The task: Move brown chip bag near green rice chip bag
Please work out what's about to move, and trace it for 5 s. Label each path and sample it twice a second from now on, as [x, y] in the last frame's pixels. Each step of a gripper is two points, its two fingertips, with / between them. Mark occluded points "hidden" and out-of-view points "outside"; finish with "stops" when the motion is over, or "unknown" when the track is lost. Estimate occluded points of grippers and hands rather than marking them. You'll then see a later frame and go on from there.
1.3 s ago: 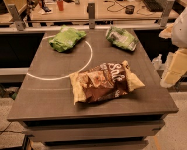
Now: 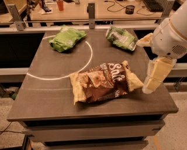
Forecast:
brown chip bag: [105, 83] [105, 83] [105, 83] [105, 83] [105, 83] [104, 83] [108, 75] [114, 62] [118, 48] [112, 40] [101, 36]
robot gripper: [137, 44]/[146, 92] [128, 50]/[138, 97] [123, 52]/[131, 98] [119, 54]/[127, 97] [116, 60]/[123, 96] [117, 66]/[118, 90] [122, 63]/[121, 79] [131, 56]/[127, 65] [134, 47]/[131, 52] [126, 39]/[123, 43] [115, 33]/[112, 37]

